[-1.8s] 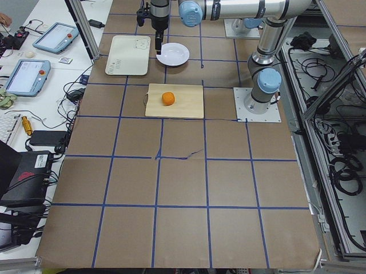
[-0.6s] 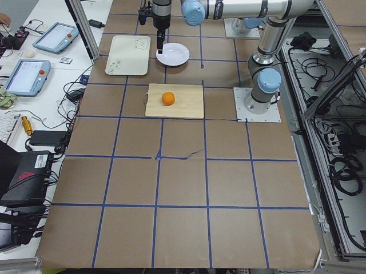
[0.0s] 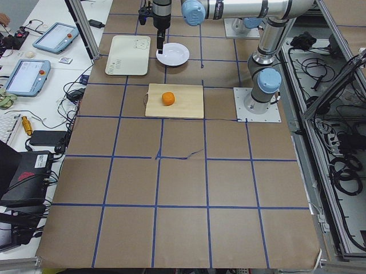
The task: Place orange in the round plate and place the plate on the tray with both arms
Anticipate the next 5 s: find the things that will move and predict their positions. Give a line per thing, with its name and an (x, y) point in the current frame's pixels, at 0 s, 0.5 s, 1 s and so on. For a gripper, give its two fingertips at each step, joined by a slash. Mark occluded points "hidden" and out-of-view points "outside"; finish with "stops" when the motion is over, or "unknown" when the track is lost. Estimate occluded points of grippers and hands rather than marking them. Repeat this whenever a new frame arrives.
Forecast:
orange: (168, 99) (168, 99) (168, 99) (168, 99) (168, 99) (168, 99) (168, 99) (169, 99) (168, 96) (167, 94) (167, 87)
robot's left gripper: (161, 54)/(162, 43) (161, 54)/(163, 43) (160, 57)/(162, 45) (162, 66)/(163, 54) (160, 82)/(159, 70) (161, 93)/(157, 82) (163, 101)/(158, 90) (167, 106)/(162, 95) (171, 104)/(165, 94) (172, 103)/(167, 95) (168, 92)/(163, 84)

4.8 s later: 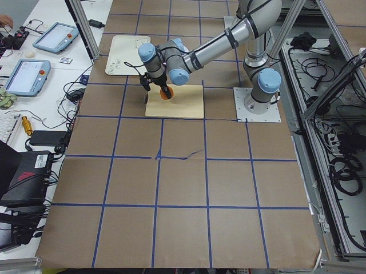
orange: (166, 93) (167, 75) (168, 58) (170, 50) (171, 50) (173, 51) stops
robot's left gripper: (170, 98)/(165, 90) (167, 74)/(160, 67) (171, 57)/(165, 50) (174, 53)/(168, 46) (171, 50)/(164, 40) (162, 55)/(158, 44) (156, 59)/(152, 46) (153, 63)/(151, 50) (160, 62)/(158, 48) (164, 61)/(163, 48) (170, 64)/(168, 51)
robot's right gripper: outside outside outside outside outside outside (160, 11)/(162, 6) (162, 35)/(164, 31) (163, 46)/(165, 43) (164, 48)/(167, 44) (168, 49)/(170, 45)

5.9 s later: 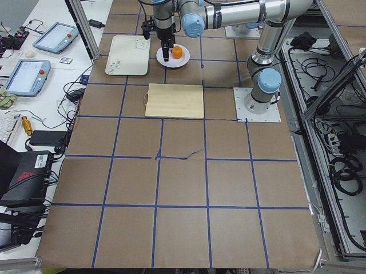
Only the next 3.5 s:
orange: (177, 53) (168, 53) (158, 54) (147, 55) (136, 57) (125, 58) (124, 56) (123, 53)
white round plate: (173, 56) (168, 53) (162, 51) (150, 52) (138, 52) (127, 53) stops
robot's right gripper: (172, 53)/(173, 50) (172, 51)/(173, 50) (165, 45)/(165, 45) (149, 38)/(149, 38) (132, 45)/(133, 45) (131, 46)/(132, 46) (128, 33)/(133, 29) (137, 14)/(141, 8)

